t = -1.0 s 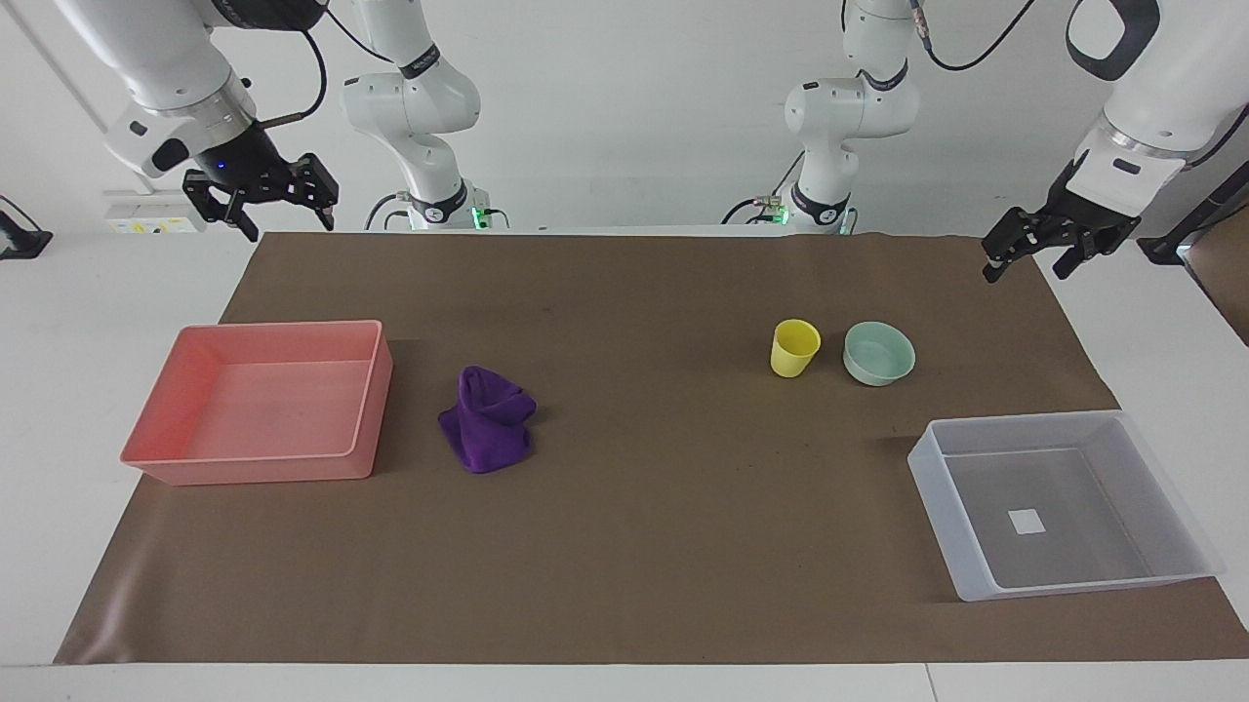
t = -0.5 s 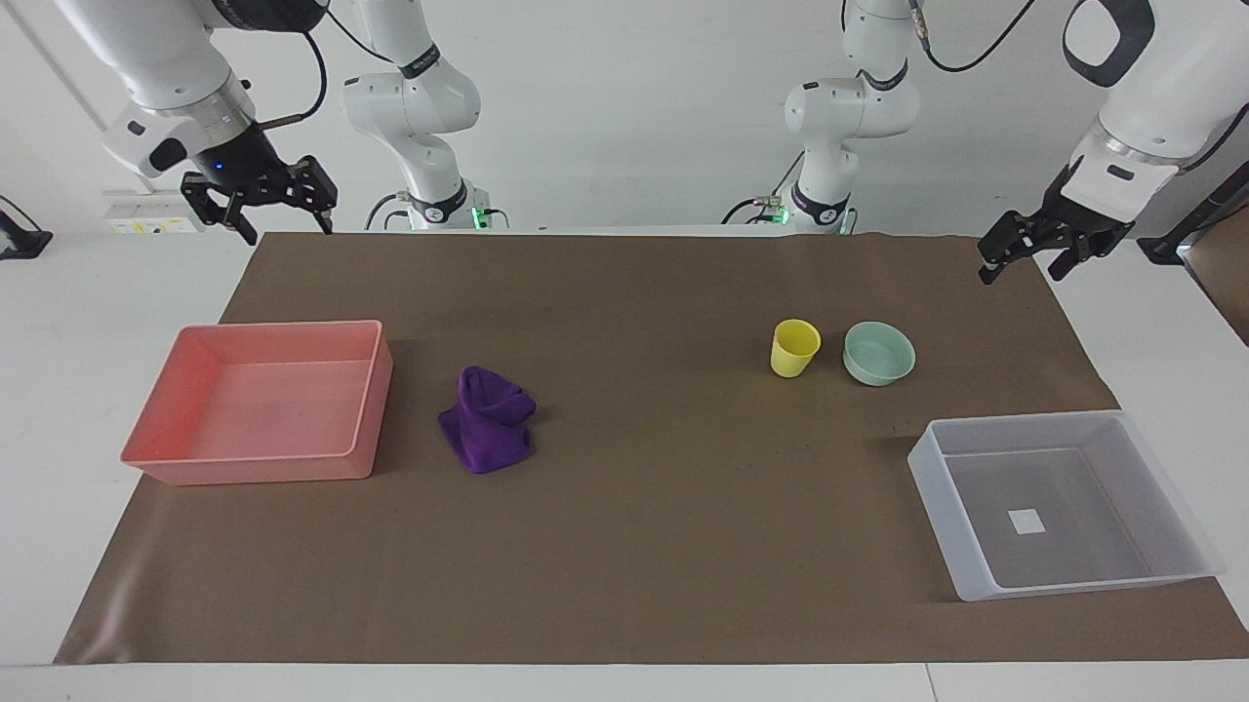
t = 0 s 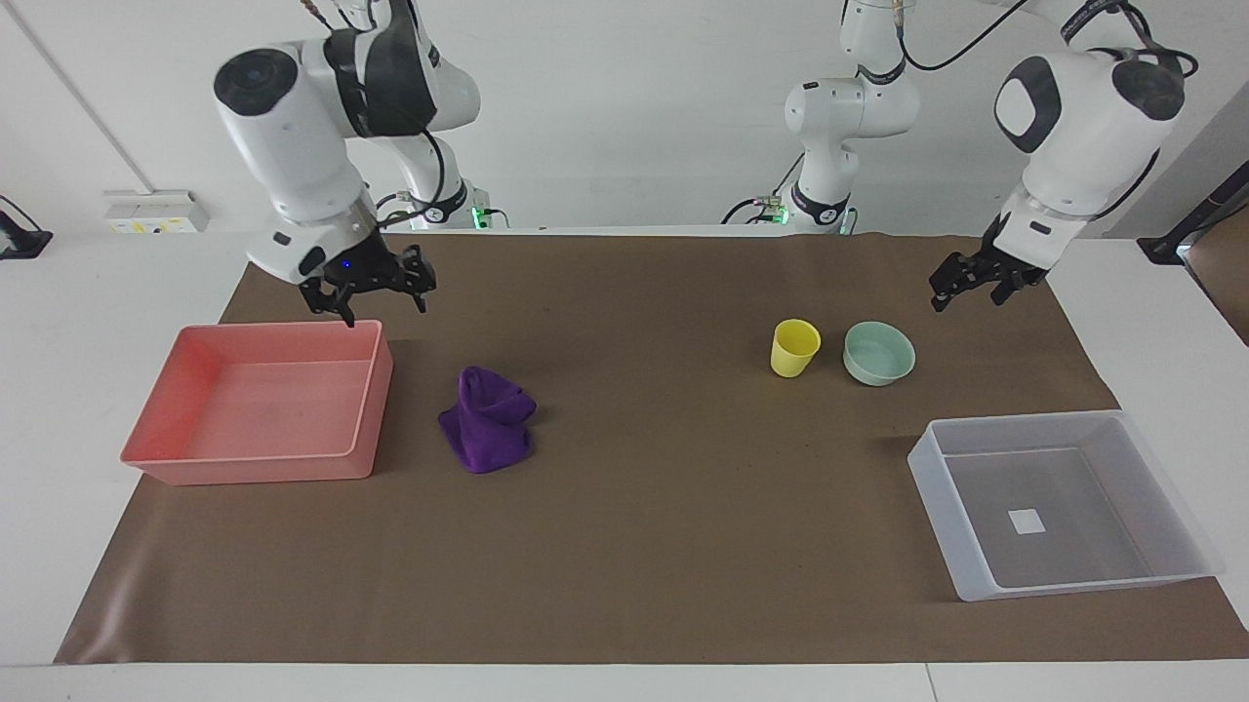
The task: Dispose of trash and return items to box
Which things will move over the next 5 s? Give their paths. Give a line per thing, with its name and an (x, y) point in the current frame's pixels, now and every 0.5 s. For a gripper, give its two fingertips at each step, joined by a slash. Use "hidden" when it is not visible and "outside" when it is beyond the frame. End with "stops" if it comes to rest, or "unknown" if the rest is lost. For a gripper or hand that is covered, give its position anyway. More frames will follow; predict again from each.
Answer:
purple cloth: (488, 419) (488, 419) (488, 424) (483, 428) (414, 382) (301, 328) (304, 345) (306, 371) (312, 382) stops
mint green bowl: (878, 353) (878, 353) (879, 345) (863, 336) (880, 339) (922, 332) (1027, 424) (1017, 486) (1017, 503) stops
robot's left gripper: (940, 308)/(994, 301) (884, 321)/(931, 314) (871, 330)/(900, 325) (886, 332)/(890, 331) (903, 326)/(904, 326) (954, 317)/(956, 317) (1058, 395)/(1059, 395) (1046, 464)/(1047, 464) (1037, 478)/(1054, 469) (993, 386)/(1040, 372) (812, 326)/(860, 317)
robot's right gripper: (355, 324)/(421, 311) (447, 396)/(501, 382) (464, 422)/(495, 413) (468, 418)/(470, 418) (410, 351)/(413, 351) (285, 305)/(288, 304) (289, 327)/(292, 327) (286, 356)/(296, 356) (279, 344)/(334, 340) (313, 279)/(378, 276) (272, 233)/(342, 231)

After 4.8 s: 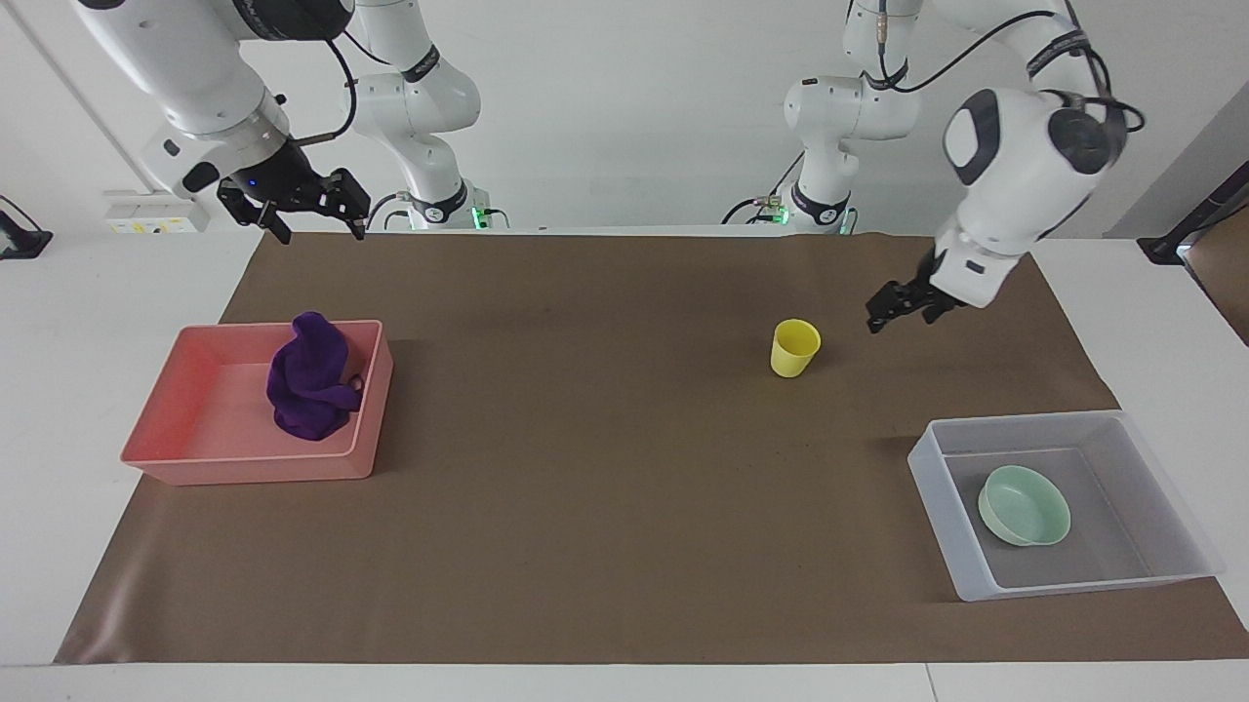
yellow cup: (794, 347) (794, 347) (794, 347) (796, 350) (888, 371) (1007, 424) (1036, 475) (1041, 488) stops
robot's left gripper: (872, 329)/(921, 319) (786, 328)/(831, 320) (795, 333)/(823, 327) (808, 334)/(810, 334) (887, 342)/(888, 342) (1040, 402)/(1040, 401) (1050, 451)/(1050, 450) (1041, 464)/(1056, 439) (1044, 424)/(1071, 392) (1000, 247)/(1051, 236) (980, 245)/(1048, 241)
robot's right gripper: (289, 237)/(358, 234) (259, 242)/(327, 240) (266, 246)/(335, 243) (268, 246)/(337, 243) (264, 257)/(333, 254) (265, 258)/(333, 255) (256, 257)/(325, 255) stops

